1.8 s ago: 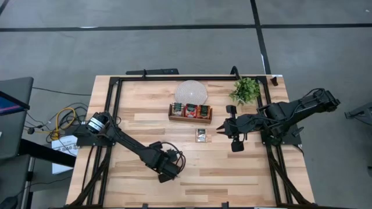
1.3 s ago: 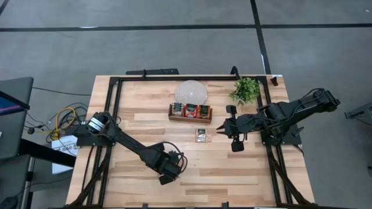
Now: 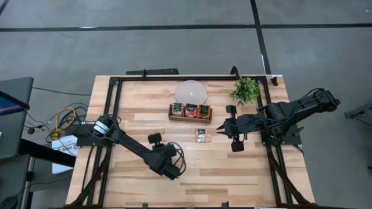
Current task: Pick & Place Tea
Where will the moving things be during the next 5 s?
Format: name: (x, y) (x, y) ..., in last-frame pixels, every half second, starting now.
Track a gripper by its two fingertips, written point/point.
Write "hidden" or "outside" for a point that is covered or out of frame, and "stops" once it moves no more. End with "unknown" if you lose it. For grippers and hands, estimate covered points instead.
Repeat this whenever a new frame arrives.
robot's left gripper: (161, 147)/(161, 147) (171, 113)/(171, 113) (172, 99)/(172, 99) (177, 102)/(177, 102) (177, 104)/(177, 104) (178, 105)/(178, 105) (178, 106)/(178, 106) (179, 106)/(179, 106) (179, 106)/(179, 106) (179, 104)/(180, 107) (179, 99)/(180, 102)

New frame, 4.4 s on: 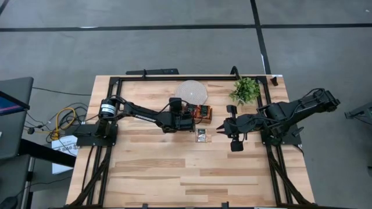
robot's left gripper: (180, 105)/(180, 107) (178, 97)/(179, 100) (179, 99)/(179, 102) (163, 105)/(165, 109) (138, 112)/(141, 115) (135, 112)/(138, 115) (135, 108)/(138, 111) (132, 107)/(135, 110) stops
robot's right gripper: (217, 132)/(217, 130) (217, 132)/(217, 130) (217, 132)/(217, 130) (218, 133)/(218, 130) (209, 137)/(208, 135) (202, 138)/(203, 133) (201, 140)/(206, 137) (205, 137)/(211, 135) (203, 137)/(208, 136) (204, 142)/(208, 141) (205, 150)/(209, 148)

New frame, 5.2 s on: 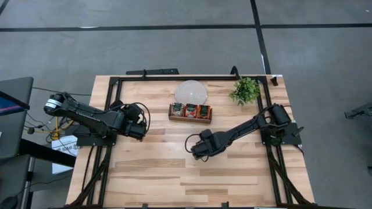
robot's left gripper: (132, 108)/(135, 111) (132, 108)/(135, 111) (132, 109)/(135, 112) (132, 110)/(135, 113) (142, 125)/(144, 129) (169, 136)/(170, 138) (180, 126)/(181, 129) (178, 123)/(180, 126) (180, 123)/(182, 125) (181, 124)/(182, 126) (183, 122)/(185, 124)
robot's right gripper: (205, 149)/(209, 147) (205, 146)/(210, 144) (207, 147)/(210, 146) (208, 146)/(209, 146) (206, 139)/(206, 139) (195, 126)/(195, 126) (190, 128)/(190, 128) (190, 128)/(190, 128) (190, 127)/(190, 127) (189, 125)/(189, 125) (188, 123)/(188, 123)

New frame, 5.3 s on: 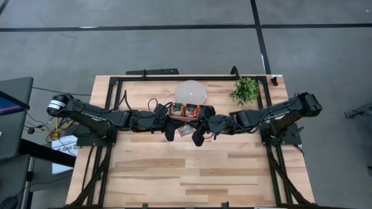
grey tea packet: (186, 129) (185, 129) (176, 117) (176, 111) stops
robot's left gripper: (184, 121)/(185, 122) (184, 121)/(184, 121) (179, 115)/(179, 115) (178, 105)/(178, 105) (181, 107)/(181, 107) (179, 108)/(179, 108) stops
robot's right gripper: (188, 123)/(188, 123) (187, 124)/(188, 124) (198, 136)/(200, 131) (209, 146)/(211, 141) stops

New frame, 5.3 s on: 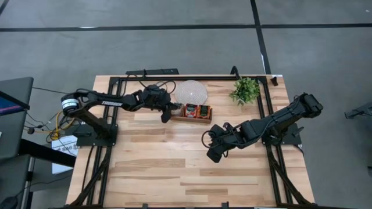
robot's left gripper: (178, 107)/(178, 107) (178, 105)/(179, 107) (177, 97)/(178, 100) (159, 93)/(160, 95) (140, 92)/(140, 94) (138, 106)/(137, 109) (144, 114)/(143, 117) (146, 126)/(144, 128) (137, 122)/(135, 125) (142, 122)/(141, 125) (144, 124)/(143, 127)
robot's right gripper: (209, 145)/(211, 141) (209, 145)/(211, 141) (209, 145)/(211, 141) (211, 143)/(212, 139) (227, 128)/(227, 127) (239, 126)/(239, 126) (249, 124)/(249, 124) (249, 122)/(249, 122) (251, 123)/(250, 122) (246, 128)/(246, 128) (248, 143)/(248, 143)

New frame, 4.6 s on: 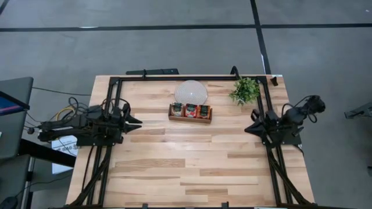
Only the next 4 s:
robot's right gripper: (245, 130)/(245, 130) (247, 144)/(247, 143) (241, 140)/(241, 139) (238, 136)/(238, 136) stops

